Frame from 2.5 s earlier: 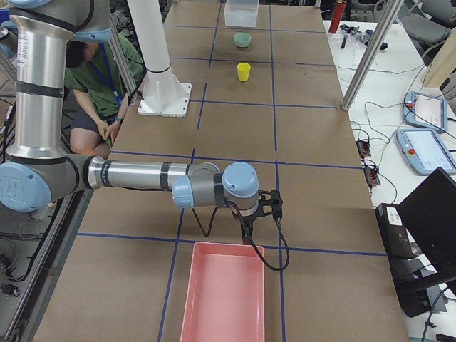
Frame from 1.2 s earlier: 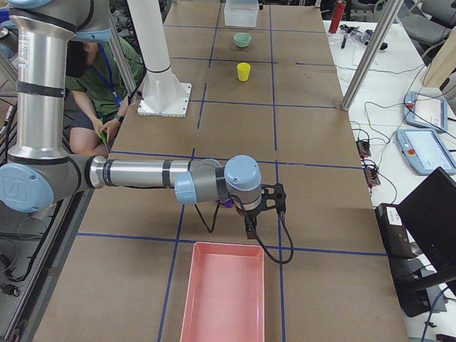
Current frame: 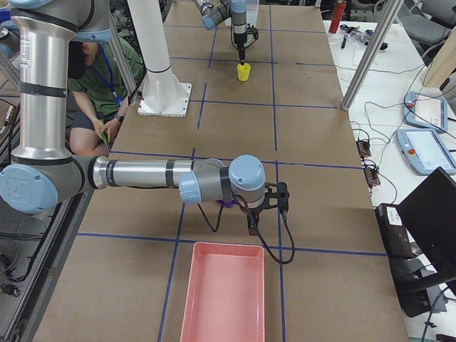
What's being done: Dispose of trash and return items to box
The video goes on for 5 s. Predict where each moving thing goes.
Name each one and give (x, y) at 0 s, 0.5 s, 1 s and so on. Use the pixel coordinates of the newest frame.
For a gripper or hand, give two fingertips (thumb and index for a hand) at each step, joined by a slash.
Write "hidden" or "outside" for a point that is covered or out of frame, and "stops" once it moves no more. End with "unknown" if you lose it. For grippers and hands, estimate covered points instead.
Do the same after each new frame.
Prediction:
yellow cup: (244, 72) (247, 65) (250, 59) (254, 52) (263, 36) (271, 22) (278, 9) (283, 1) hidden hidden (243, 5)
purple cloth: (232, 191) (232, 191) (232, 191) (232, 191) (232, 191) (232, 191) (232, 192) (234, 184) (237, 165) (238, 153) (238, 142)
robot's left gripper: (241, 62)/(242, 68) (240, 69)/(241, 74) (241, 71)/(241, 71) (251, 53)/(251, 53) (263, 35)/(263, 35) (271, 20)/(271, 20) (279, 5)/(279, 5) outside outside (249, 1)/(248, 1) (243, 7)/(243, 7)
robot's right gripper: (254, 204)/(255, 230) (255, 203)/(256, 229) (256, 201)/(257, 226) (257, 180)/(256, 203) (244, 175)/(243, 195) (231, 179)/(232, 197) (226, 188)/(227, 200) (229, 187)/(229, 187) (234, 160)/(233, 161) (233, 134)/(233, 135) (235, 130)/(235, 131)

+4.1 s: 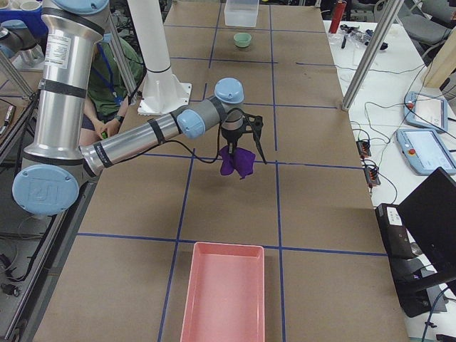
yellow cup: hidden hidden (243, 5) (242, 8) (241, 11) (241, 14) (241, 15) (241, 16) (241, 16) hidden hidden
purple cloth: (237, 161) (238, 151) (238, 141) (239, 146) (239, 149) (239, 152) (239, 157) (238, 195) (238, 247) (235, 279) (234, 285)
robot's left gripper: outside (246, 2)/(246, 2) (243, 8)/(243, 8) (242, 11)/(241, 11) (241, 13)/(241, 13) (243, 11)/(241, 14) (251, 4)/(246, 9) outside outside/(258, 5) (258, 16)/(255, 22) (250, 30)/(247, 35)
robot's right gripper: (234, 154)/(234, 155) (233, 132)/(233, 133) (235, 131)/(235, 132) (236, 134)/(236, 135) (236, 138)/(236, 139) (236, 139)/(236, 140) (235, 144)/(235, 145) (240, 179)/(241, 180) (235, 237)/(235, 239) (233, 278)/(234, 280) (233, 264)/(236, 285)

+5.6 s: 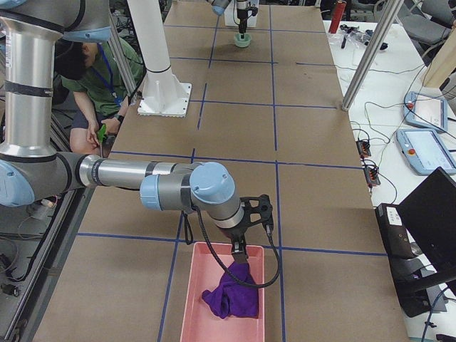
pale green bowl: (242, 40) (241, 36) (240, 33) (244, 26) (254, 15) hidden hidden (244, 1) (243, 3) (242, 6) (242, 7)
green-handled reacher tool: (101, 146) (101, 148) (101, 149) (103, 150) (106, 151) (105, 151) (104, 151) (72, 162) (61, 173) (71, 180) (73, 182)
hand on the left: (98, 137)/(94, 145) (99, 136)/(95, 143) (100, 134)/(97, 142) (102, 134)/(99, 142) (103, 135)/(100, 143) (103, 134)/(100, 142) (103, 133)/(100, 140) (103, 130)/(98, 137) stops
hand on the right: (101, 123)/(105, 134) (101, 125)/(104, 137) (100, 128)/(104, 139) (101, 130)/(105, 140) (102, 132)/(107, 140) (102, 132)/(107, 140) (101, 131)/(106, 139) (100, 130)/(102, 139) stops
robot's left gripper: (244, 39)/(242, 42) (243, 42)/(243, 42) (241, 37)/(241, 37) (243, 30)/(243, 30) (256, 13)/(256, 13) outside outside outside outside outside outside
robot's right gripper: (243, 229)/(246, 258) (244, 207)/(245, 235) (245, 204)/(245, 229) (257, 203)/(259, 228) (261, 200)/(263, 225) (260, 193)/(263, 218) stops

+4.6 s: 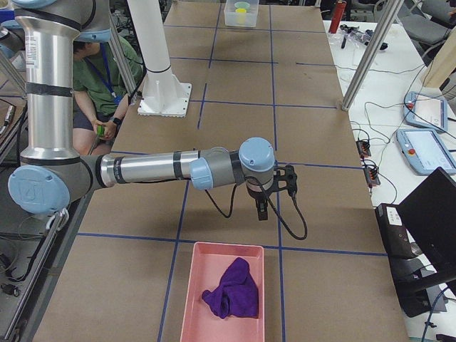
green-handled reacher tool: (73, 182) (73, 182) (67, 161) (59, 138) (53, 120) (52, 119) (50, 119) (50, 115) (50, 110) stops
hand on the right: (99, 126)/(100, 138) (99, 129)/(100, 140) (99, 130)/(99, 141) (99, 132)/(98, 142) (99, 134)/(98, 143) (100, 135)/(101, 144) (101, 137)/(104, 146) stops
robot's right gripper: (260, 191)/(263, 215) (259, 190)/(262, 215) (259, 190)/(262, 215) (259, 190)/(261, 215) (257, 192)/(259, 217) (255, 197)/(256, 222) (253, 202)/(256, 227) stops

